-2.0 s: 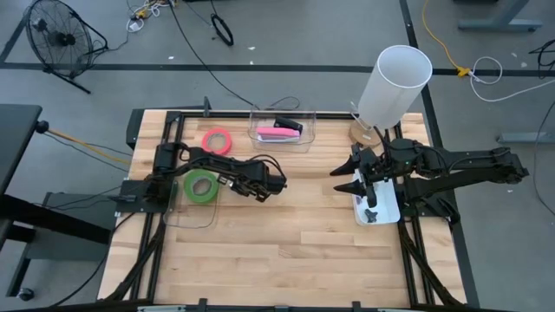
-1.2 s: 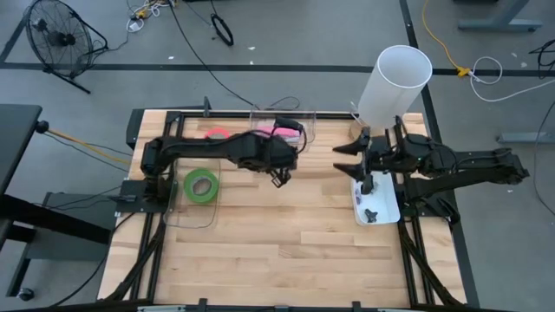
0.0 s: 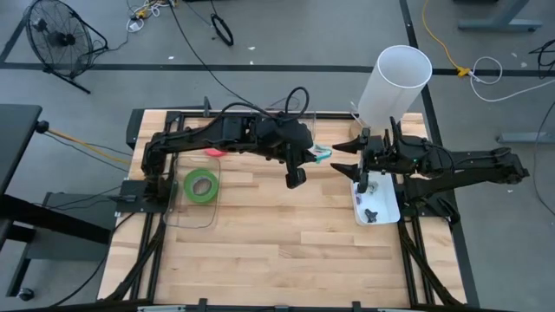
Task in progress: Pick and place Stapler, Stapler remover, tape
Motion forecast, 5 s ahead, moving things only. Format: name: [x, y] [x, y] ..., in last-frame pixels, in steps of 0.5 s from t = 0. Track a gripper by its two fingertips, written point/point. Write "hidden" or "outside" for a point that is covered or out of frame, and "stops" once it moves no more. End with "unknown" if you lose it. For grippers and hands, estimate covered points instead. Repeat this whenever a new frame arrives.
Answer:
teal staple remover: [322, 153] [328, 160] [331, 162] [331, 163] [333, 161] [334, 159] [334, 159] [334, 159] [334, 160] [334, 161] [335, 169]
robot's left gripper: [314, 159]/[314, 159] [322, 165]/[322, 165] [324, 168]/[324, 169] [324, 168]/[324, 168] [325, 164]/[325, 164] [327, 163]/[327, 163] [327, 163]/[327, 163] [327, 163]/[327, 163] [326, 160]/[327, 168] [318, 149]/[320, 165] [292, 126]/[296, 143]
robot's right gripper: [330, 164]/[332, 147] [327, 167]/[329, 150] [327, 169]/[328, 152] [330, 167]/[331, 150] [340, 162]/[341, 145] [335, 163]/[337, 149] [336, 161]/[336, 155] [336, 162]/[336, 156] [336, 162]/[336, 156] [336, 162]/[336, 156] [337, 169]/[336, 163]

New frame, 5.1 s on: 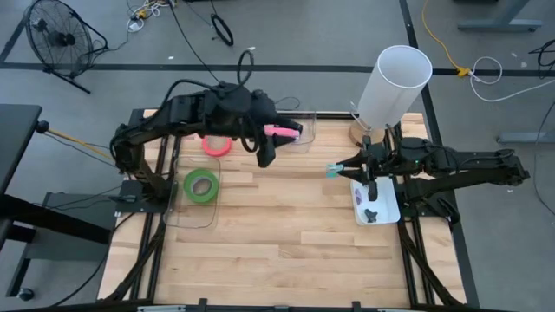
teal staple remover: [335, 170] [345, 179] [357, 190] [361, 194] [364, 197] [367, 200] hidden [372, 198] stops
robot's left gripper: [290, 123]/[294, 140] [290, 122]/[294, 139] [290, 122]/[294, 139] [290, 122]/[294, 139] [290, 122]/[294, 139] [290, 122]/[294, 139] [277, 125]/[281, 141] [271, 135]/[274, 150] [278, 144]/[280, 159] [269, 153]/[271, 168] [248, 159]/[250, 173]
robot's right gripper: [337, 171]/[337, 165] [345, 182]/[345, 177] [357, 190]/[358, 185] [368, 196]/[368, 191] [376, 193]/[377, 188] [376, 196]/[378, 185] [351, 192]/[353, 178] [338, 182]/[339, 168] stops

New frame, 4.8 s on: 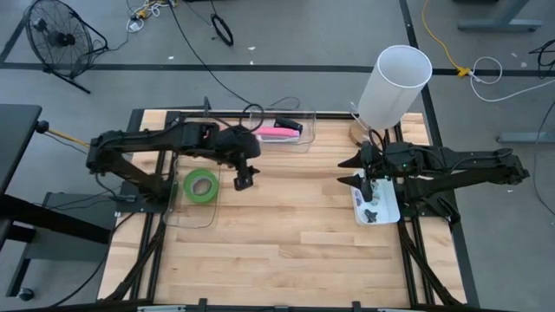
robot's left gripper: [257, 157]/[259, 171] [234, 162]/[236, 176] [220, 164]/[222, 177] [216, 175]/[217, 188] [214, 162]/[218, 173] [206, 129]/[217, 136] [201, 122]/[213, 127] [197, 123]/[213, 130] [198, 134]/[213, 140] [198, 138]/[213, 142] [201, 139]/[210, 141]
robot's right gripper: [337, 179]/[338, 166] [337, 175]/[339, 162] [336, 171]/[339, 158] [333, 172]/[337, 159] [326, 172]/[329, 159] [325, 172]/[328, 159] [325, 171]/[328, 159] [322, 173]/[325, 160] stops

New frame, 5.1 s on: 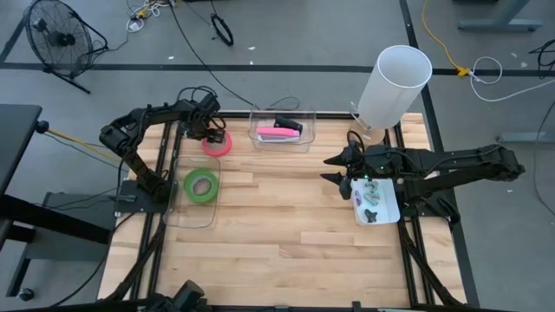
pink tape roll: [217, 142] [217, 142] [219, 144] [219, 145] [220, 136] [224, 122] [220, 139] [211, 164] [199, 181] [199, 190] [193, 201]
robot's left gripper: [201, 139]/[210, 141] [203, 140]/[211, 141] [205, 143]/[214, 142] [207, 147]/[211, 147] [207, 140]/[212, 141] [212, 115]/[216, 117] [210, 129]/[214, 132] [208, 149]/[209, 154] [202, 162]/[202, 168] [203, 174]/[202, 179] [201, 183]/[199, 189]

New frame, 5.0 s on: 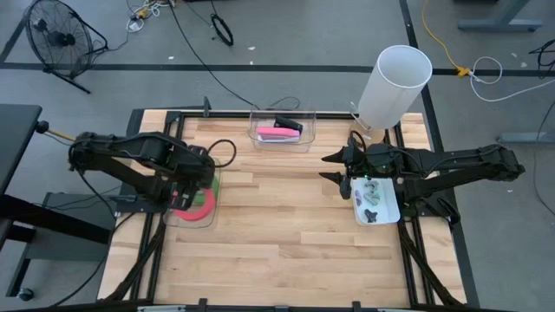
robot's left gripper: [201, 183]/[199, 189] [190, 185]/[188, 190] [195, 181]/[193, 186] [200, 181]/[197, 186] [200, 180]/[198, 189] [203, 175]/[198, 189] [221, 157]/[219, 171] [238, 143]/[240, 157] [239, 139]/[242, 153] stops

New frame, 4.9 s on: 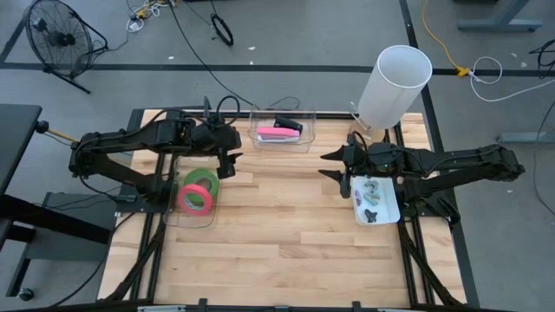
robot's left gripper: [240, 139]/[243, 153] [240, 139]/[243, 153] [240, 139]/[243, 153] [240, 139]/[243, 153] [240, 139]/[243, 153] [240, 139]/[243, 153] [240, 139]/[243, 153] [240, 139]/[243, 153] [240, 139]/[243, 153] [241, 139]/[244, 153] [260, 128]/[265, 142]
robot's right gripper: [318, 171]/[320, 158] [319, 168]/[320, 163] [327, 184]/[327, 184] [338, 188]/[338, 188] [344, 187]/[344, 187] stops

